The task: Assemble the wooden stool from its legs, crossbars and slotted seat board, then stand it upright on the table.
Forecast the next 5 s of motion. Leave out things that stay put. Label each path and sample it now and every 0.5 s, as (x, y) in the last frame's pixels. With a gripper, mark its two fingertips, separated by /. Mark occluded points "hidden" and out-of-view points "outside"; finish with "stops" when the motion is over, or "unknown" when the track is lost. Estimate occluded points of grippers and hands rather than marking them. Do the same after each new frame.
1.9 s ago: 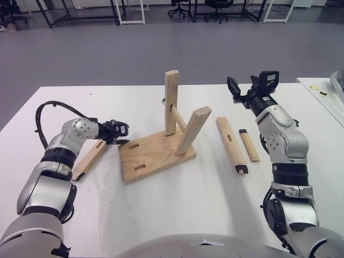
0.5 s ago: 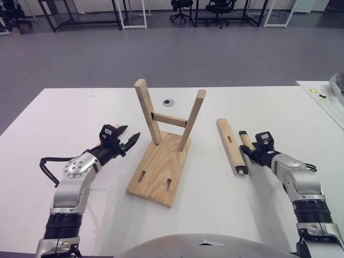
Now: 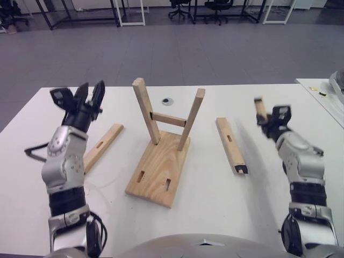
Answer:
short wooden crossbar: (262, 113) (203, 28) (190, 51) (174, 47) (104, 40) (85, 120) (94, 127) (93, 129) (93, 133) (90, 134) (88, 134)
left gripper: (88, 83)/(103, 81) (188, 0)/(196, 1) (182, 5)/(192, 5) (163, 9)/(175, 13) (90, 20)/(102, 21) (81, 103)/(89, 105) (92, 111)/(98, 113) (92, 113)/(97, 115) (90, 118)/(96, 119) (88, 119)/(94, 120) (86, 119)/(91, 120)
right gripper: (257, 116)/(268, 113) (195, 25)/(210, 19) (181, 50)/(194, 43) (186, 50)/(200, 43) (204, 39)/(220, 34) (226, 32)/(242, 30) (226, 30)/(242, 28) (228, 28)/(244, 26) stops

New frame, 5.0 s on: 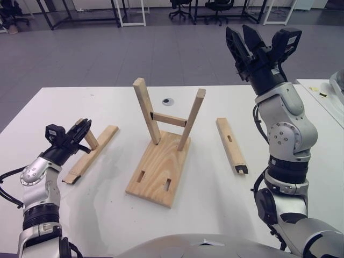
short wooden crossbar: (88, 134) (88, 134) (89, 136) (89, 137) (91, 138) (89, 120) (94, 41) (135, 20) (145, 30) (144, 30) (149, 37)
slotted wooden leg: (91, 154) (92, 154) (92, 155) (95, 156) (95, 156) (98, 140) (122, 66) (176, 45) (188, 61) (189, 60) (192, 68)
left gripper: (86, 119)/(91, 120) (86, 119)/(91, 120) (88, 121)/(93, 123) (90, 138)/(101, 139) (90, 150)/(101, 159) (90, 139)/(99, 148) (105, 73)/(117, 83) (152, 64)/(162, 72) (160, 78)/(167, 88) (161, 78)/(168, 88) (164, 84)/(171, 94)
right gripper: (227, 27)/(243, 25) (225, 28)/(241, 25) (225, 27)/(242, 25) (227, 26)/(243, 25) (231, 30)/(247, 30) (234, 28)/(248, 28) (234, 16)/(240, 17) (215, 21)/(215, 27) (245, 9)/(230, 32) (227, 21)/(221, 38) (214, 28)/(209, 33)

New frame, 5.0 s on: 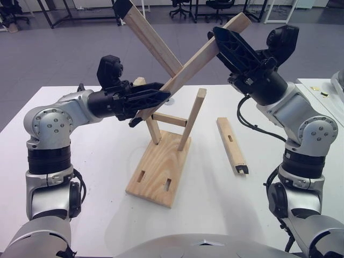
wooden stool seat with two legs attached: (162, 151) (162, 151) (162, 151) (164, 151) (167, 149) (168, 148) (169, 148) (170, 144) (170, 141) (170, 139) (172, 138)
short wooden crossbar: (149, 37) (154, 41) (156, 69) (160, 119) (163, 143) (164, 144) (164, 145) (164, 146) (162, 148) (160, 151) (163, 150)
slotted wooden leg: (192, 68) (195, 70) (197, 90) (194, 129) (194, 150) (195, 151) (194, 152) (195, 151) (192, 151) (191, 151) (195, 150)
left gripper: (164, 84)/(171, 94) (159, 83)/(161, 93) (123, 134)/(127, 149) (131, 165)/(137, 182) (137, 177)/(143, 194) (138, 176)/(144, 194) (139, 176)/(145, 193) (142, 175)/(149, 192) (143, 174)/(150, 190) (144, 172)/(152, 188) (147, 171)/(155, 187)
right gripper: (214, 28)/(209, 33) (216, 31)/(212, 37) (212, 56)/(210, 58) (196, 111)/(198, 102) (191, 136)/(195, 124) (193, 138)/(197, 126) (192, 139)/(196, 127) (192, 142)/(194, 128) (187, 146)/(189, 131) (184, 157)/(188, 143) (198, 164)/(207, 153)

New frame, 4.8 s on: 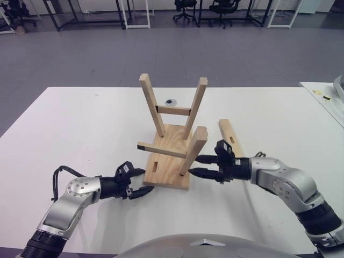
wooden stool seat with two legs attached: (171, 138) (172, 138) (171, 136) (171, 131) (171, 129) (172, 130) (180, 134) stops
short wooden crossbar: (162, 150) (163, 150) (162, 145) (153, 136) (149, 133) (153, 135) (179, 144) (185, 146) stops
slotted wooden leg: (194, 150) (196, 150) (192, 147) (179, 142) (174, 140) (179, 140) (210, 140) (218, 140) stops
slotted wooden leg: (232, 145) (232, 145) (232, 145) (240, 136) (245, 130) (245, 130) (248, 127) (228, 106) (202, 81) (177, 57) (153, 63)
left gripper: (146, 171)/(154, 187) (147, 171)/(155, 187) (144, 167)/(153, 181) (127, 144)/(139, 155) (127, 136)/(137, 148) (132, 138)/(142, 152) (146, 150)/(155, 165) (143, 112)/(152, 123) (134, 61)/(144, 67) (125, 10)/(136, 11) (114, 15)/(124, 17)
right gripper: (188, 170)/(195, 159) (212, 154)/(225, 145) (226, 149)/(237, 141) (240, 125)/(244, 115) (250, 129)/(247, 121) (243, 140)/(254, 133) (249, 139)/(261, 133) (238, 126)/(248, 118) (221, 111)/(229, 101) (204, 96)/(211, 84) (212, 69)/(217, 62)

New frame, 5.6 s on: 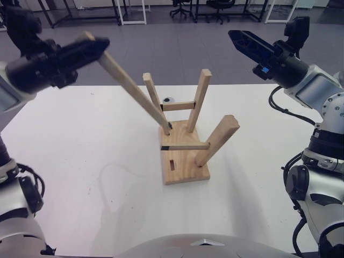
wooden stool seat with two legs attached: (182, 135) (182, 135) (182, 135) (183, 136) (184, 136) (184, 135) (185, 134) stops
short wooden crossbar: (185, 146) (185, 146) (185, 146) (186, 146) (189, 146) (189, 145) (190, 144) stops
slotted wooden leg: (218, 140) (218, 140) (218, 140) (218, 140) (221, 140) (221, 139) stops
slotted wooden leg: (126, 80) (137, 131) (145, 140) (151, 144) (154, 144) (154, 146) (156, 145) (161, 143) stops
left gripper: (100, 39)/(110, 41) (135, 104)/(140, 115) (146, 115)/(150, 129) (152, 120)/(155, 136) (154, 121)/(157, 137) (155, 126)/(157, 143) (157, 125)/(159, 141) (164, 124)/(165, 139) (166, 133)/(169, 148) (144, 141)/(149, 160) (127, 144)/(135, 168)
right gripper: (228, 32)/(231, 33) (232, 33)/(235, 34) (231, 35)/(234, 36) (226, 41)/(229, 42) (224, 40)/(227, 41) (223, 40)/(226, 41) (215, 59)/(219, 55) (206, 80)/(214, 72) (204, 83)/(214, 77) (203, 82)/(215, 75) (189, 93)/(206, 73)

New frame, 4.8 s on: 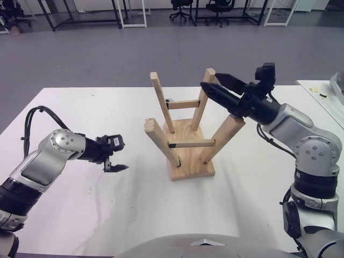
wooden stool seat with two legs attached: (187, 132) (187, 132) (188, 133) (190, 130) (192, 126) (194, 123) (196, 122) (198, 121) (199, 120) (201, 120) (202, 120)
short wooden crossbar: (192, 144) (192, 144) (193, 144) (194, 140) (195, 137) (195, 133) (196, 132) (196, 131) (196, 130) (194, 129) (193, 129)
slotted wooden leg: (223, 137) (223, 137) (225, 136) (225, 133) (225, 131) (225, 128) (225, 129) (225, 129) (224, 129) (223, 130) (221, 130)
slotted wooden leg: (162, 142) (162, 142) (165, 140) (166, 136) (166, 132) (167, 128) (167, 125) (168, 123) (169, 121) (168, 119) (167, 118)
left gripper: (121, 142)/(129, 167) (136, 148)/(145, 169) (138, 145)/(147, 166) (153, 121)/(166, 135) (168, 96)/(186, 104) (183, 71)/(205, 74) (172, 44)/(193, 45) (162, 16)/(182, 17) (149, 5)/(167, 4) (130, 19)/(150, 15) (112, 32)/(132, 26)
right gripper: (200, 83)/(215, 74) (171, 109)/(193, 70) (174, 132)/(185, 100) (188, 114)/(206, 86) (203, 97)/(226, 72) (217, 79)/(247, 58) (217, 80)/(247, 59) (217, 81)/(247, 60) (215, 93)/(242, 72) (211, 121)/(231, 99) (206, 150)/(220, 126)

